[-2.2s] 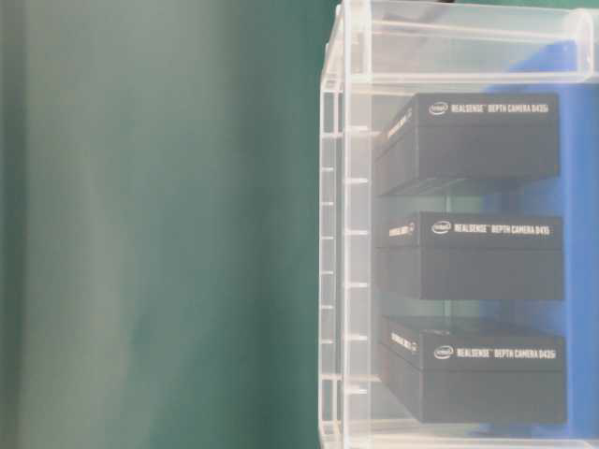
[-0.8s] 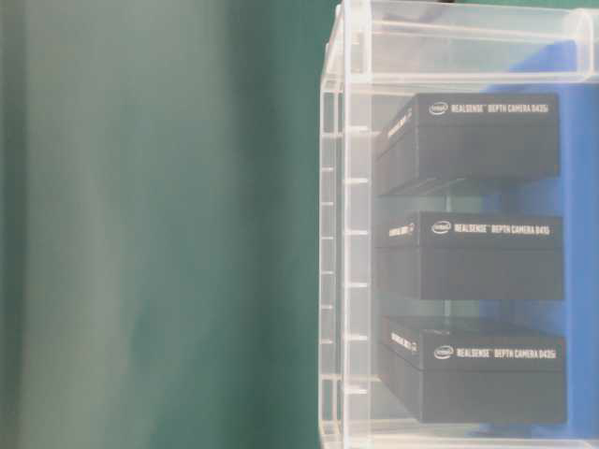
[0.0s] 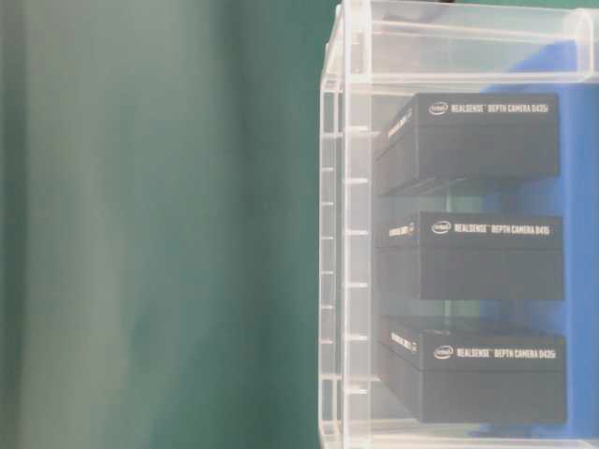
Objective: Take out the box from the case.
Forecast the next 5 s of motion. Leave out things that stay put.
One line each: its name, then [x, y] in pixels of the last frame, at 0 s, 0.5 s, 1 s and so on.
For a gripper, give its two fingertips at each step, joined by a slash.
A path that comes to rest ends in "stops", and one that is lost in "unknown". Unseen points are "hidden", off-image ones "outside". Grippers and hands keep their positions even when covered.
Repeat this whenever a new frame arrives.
robot's right gripper: outside outside outside outside outside outside outside outside outside outside [277, 27]/outside

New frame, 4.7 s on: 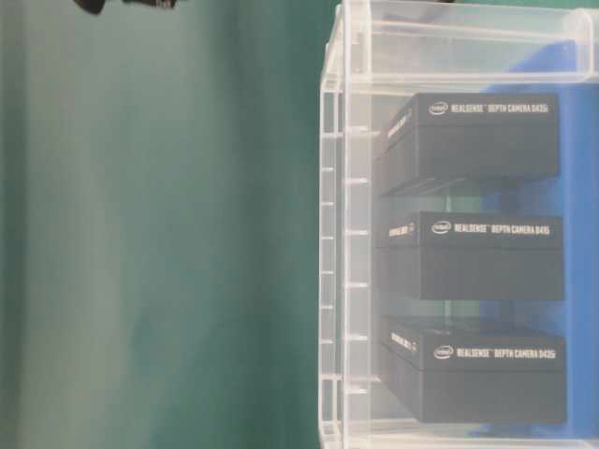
robot's right gripper: outside [274, 74]/outside [271, 179]/[284, 76] [274, 261]/[291, 156] [283, 324]/[306, 218] [293, 331]/[316, 224] [295, 330]/[317, 222] [294, 329]/[316, 222] [294, 328]/[315, 221] [318, 331]/[336, 223] [350, 319]/[362, 211]

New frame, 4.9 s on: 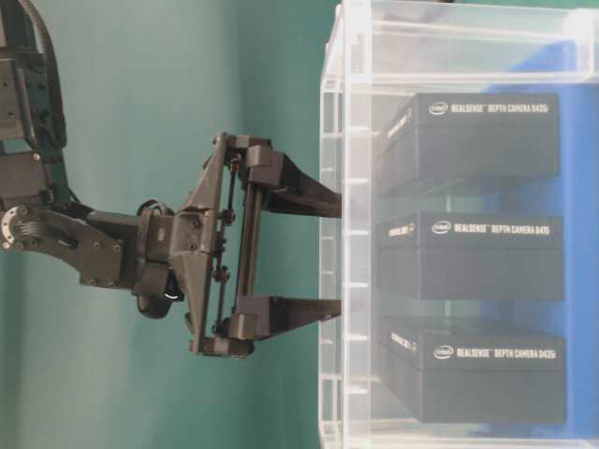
black RealSense D415 box: [468, 255] [468, 255] [468, 255] [468, 255] [468, 255] [469, 247] [431, 248] [374, 245] [294, 237] [233, 228] [226, 225]
robot's right gripper: [348, 321]/[360, 212] [369, 314]/[381, 208] [392, 312]/[404, 207] [423, 316]/[434, 212] [432, 315]/[444, 213] [440, 289]/[446, 213] [405, 298]/[412, 223] [353, 288]/[357, 213] [259, 276]/[267, 200] [194, 268]/[202, 192] [190, 269]/[198, 192]

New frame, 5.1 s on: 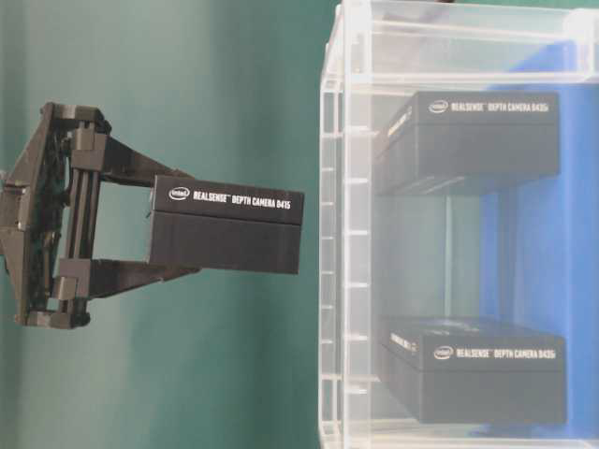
black RealSense D415 box: [226, 224] [226, 227] [226, 228] [226, 229] [221, 232] [208, 229] [168, 203] [274, 229] [478, 227] [557, 236] [571, 251]
robot's right gripper: [190, 269]/[198, 192] [190, 271]/[199, 194] [189, 272]/[198, 196] [189, 272]/[199, 196] [181, 287]/[191, 204] [157, 303]/[168, 195] [111, 309]/[130, 159] [180, 351]/[197, 193] [443, 345]/[449, 187] outside outside

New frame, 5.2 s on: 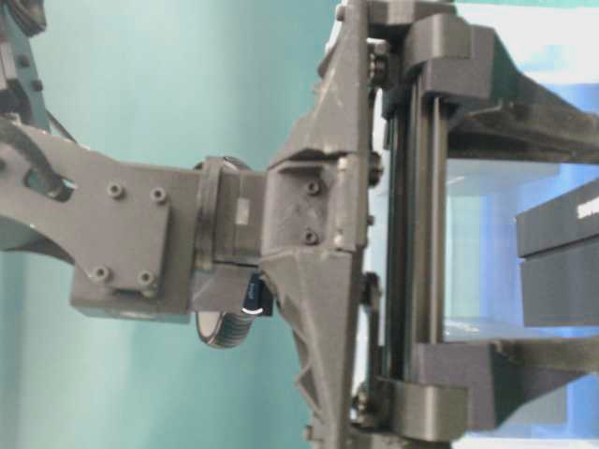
robot's left gripper: outside outside outside outside outside outside outside outside outside outside/[214, 352] [245, 402]/[231, 302]
robot's right gripper: outside [476, 348]/[493, 141] [261, 341]/[288, 147] [264, 225]/[272, 21] outside outside outside outside outside stops

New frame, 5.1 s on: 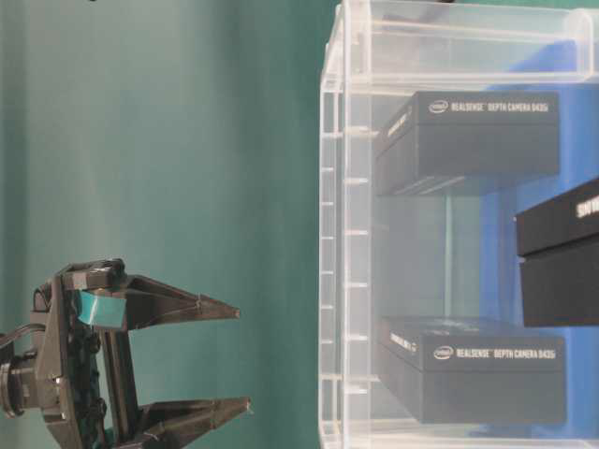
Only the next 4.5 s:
robot's left gripper: [246, 402]/[233, 301] [246, 405]/[234, 304] [246, 410]/[235, 308] [246, 410]/[235, 307] [263, 412]/[255, 309] [285, 407]/[276, 304] [337, 409]/[329, 306] [389, 412]/[386, 309] [432, 415]/[426, 311] [435, 409]/[429, 306]

